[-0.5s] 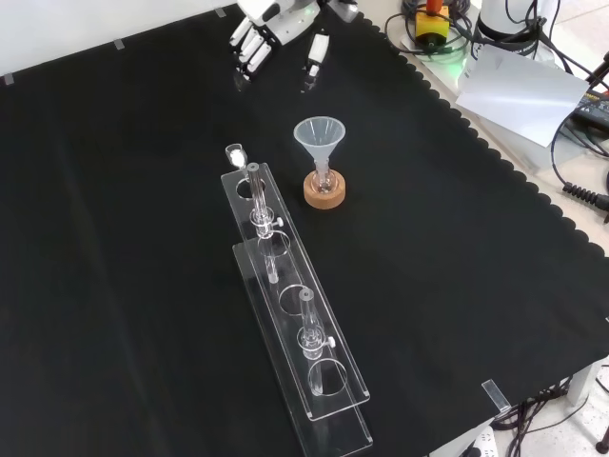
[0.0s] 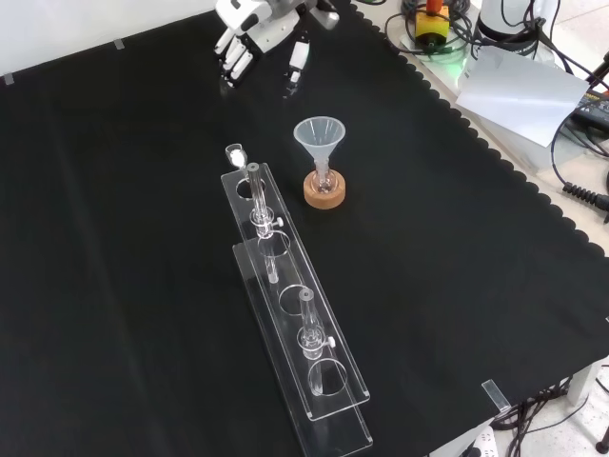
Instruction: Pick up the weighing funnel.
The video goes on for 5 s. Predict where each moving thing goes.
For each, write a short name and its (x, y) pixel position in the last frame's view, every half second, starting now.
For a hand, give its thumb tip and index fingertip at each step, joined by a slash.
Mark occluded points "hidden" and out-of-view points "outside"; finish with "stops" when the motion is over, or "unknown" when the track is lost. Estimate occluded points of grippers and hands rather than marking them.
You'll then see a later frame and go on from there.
glass weighing funnel with white powder: (239, 159) (239, 159) (239, 159) (239, 159) (239, 159) (239, 159) (238, 159) (237, 160) (237, 160) (233, 154) (227, 145)
white five-fingered robot hand: (288, 94)/(226, 91) (277, 110)/(217, 109) (265, 126)/(209, 127) (257, 137)/(205, 140) (256, 141)/(205, 145) (254, 147)/(206, 151) (253, 153)/(206, 158) (252, 156)/(208, 162) (251, 159)/(211, 164) (247, 153)/(210, 158) (241, 141)/(206, 146)

